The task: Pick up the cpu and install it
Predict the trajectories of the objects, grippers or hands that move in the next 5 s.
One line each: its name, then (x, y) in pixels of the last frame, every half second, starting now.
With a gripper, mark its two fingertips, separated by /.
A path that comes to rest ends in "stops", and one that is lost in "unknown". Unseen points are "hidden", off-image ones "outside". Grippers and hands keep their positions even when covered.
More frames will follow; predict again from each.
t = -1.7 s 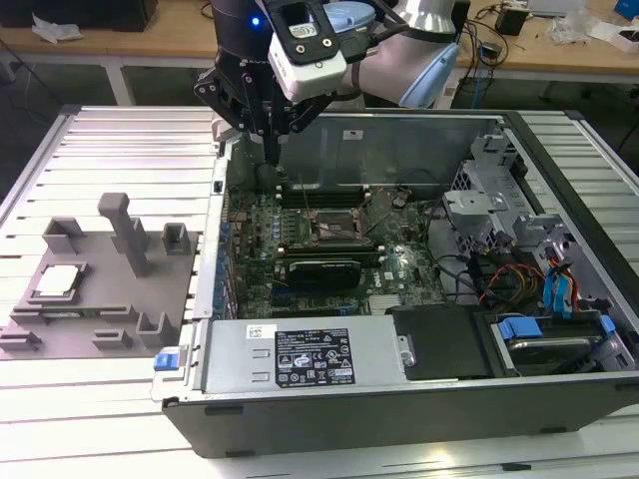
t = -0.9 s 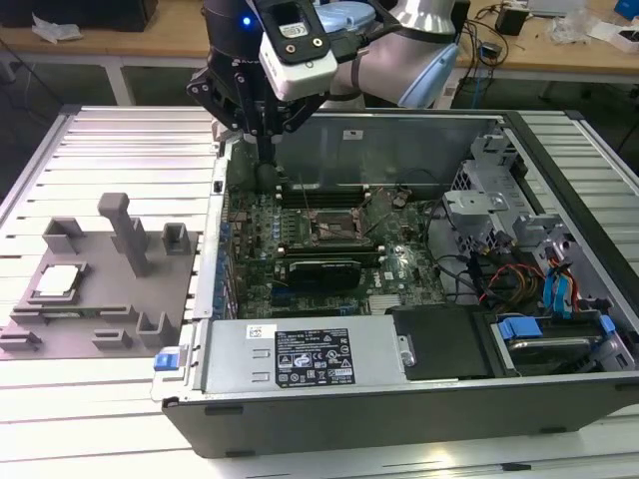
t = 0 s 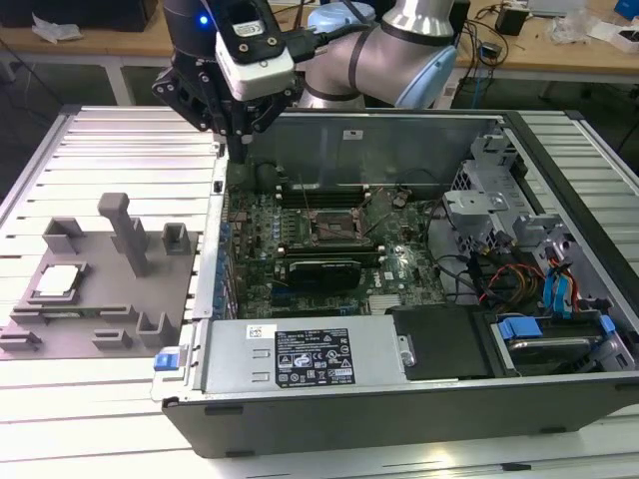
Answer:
gripper: (238, 161)/(238, 161) (229, 161)/(228, 161) (222, 161)/(222, 161) (215, 161)/(215, 161) (209, 161)/(209, 161) (202, 161)/(202, 161) (193, 161)/(192, 161) (184, 161)/(184, 161) (174, 161)/(174, 161) (163, 161)/(162, 161) (152, 161)/(151, 161)

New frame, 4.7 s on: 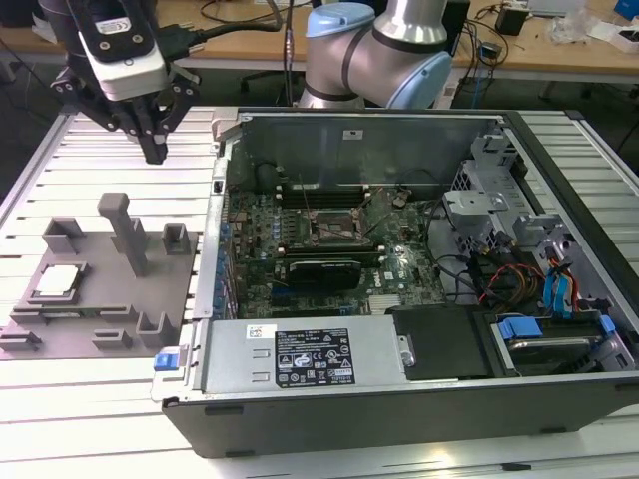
gripper: (158, 161)/(157, 161) (148, 161)/(147, 161) (135, 162)/(134, 162) (117, 163)/(116, 163) (107, 164)/(106, 164) (101, 166)/(101, 166) (97, 168)/(96, 168) (91, 170)/(91, 170) (85, 174)/(84, 174) (80, 176)/(79, 176) (72, 179)/(71, 179)

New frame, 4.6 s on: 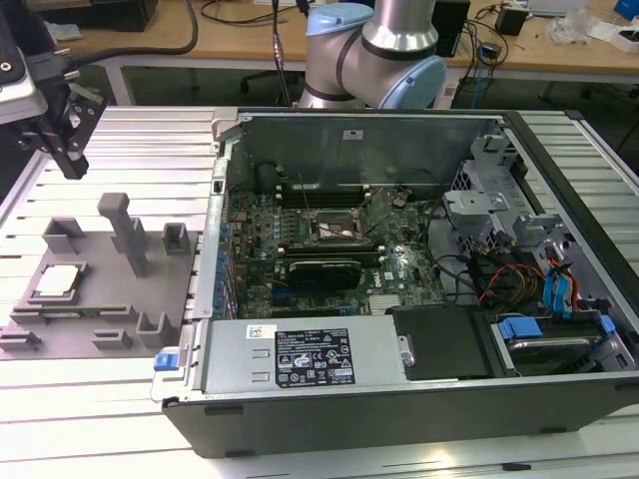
gripper: (79, 176)/(78, 176) (70, 179)/(69, 179) (64, 182)/(64, 182) (60, 187)/(60, 187) (58, 190)/(58, 190) (55, 194)/(55, 194) (55, 197)/(54, 197) (55, 200)/(54, 200) (54, 202)/(53, 202) (51, 204)/(51, 204) (51, 206)/(50, 206)

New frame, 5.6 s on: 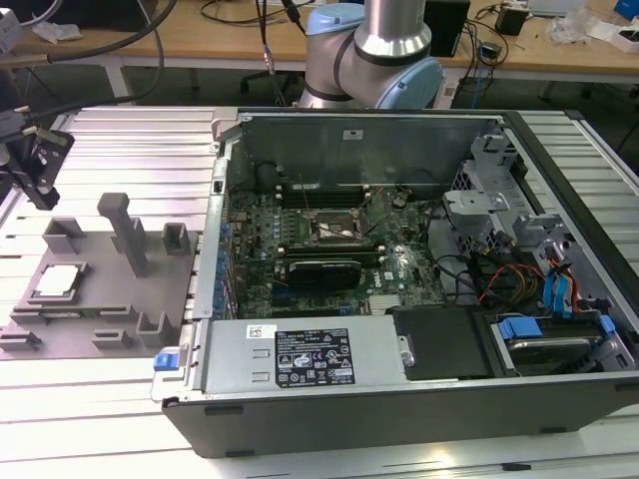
gripper: (51, 207)/(51, 207) (52, 207)/(51, 207) (48, 209)/(48, 209) (46, 213)/(45, 213) (44, 218)/(43, 218) (43, 222)/(42, 222) (43, 227)/(43, 227) (46, 233)/(46, 233) (49, 241)/(49, 241) (52, 250)/(51, 250) (54, 256)/(54, 256)

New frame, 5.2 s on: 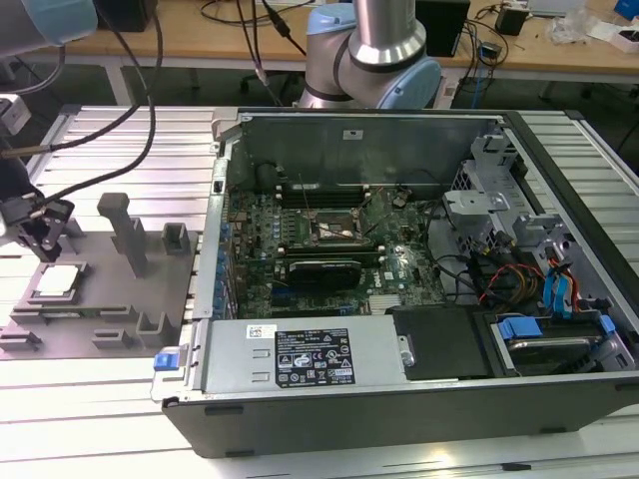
gripper: (54, 259)/(53, 259) (52, 263)/(52, 263) (52, 269)/(52, 269) (54, 275)/(53, 275) (53, 276)/(53, 276) (55, 276)/(51, 276) (62, 276)/(44, 276) (71, 275)/(32, 275) (74, 278)/(36, 278) (75, 281)/(37, 281) (77, 282)/(39, 282)

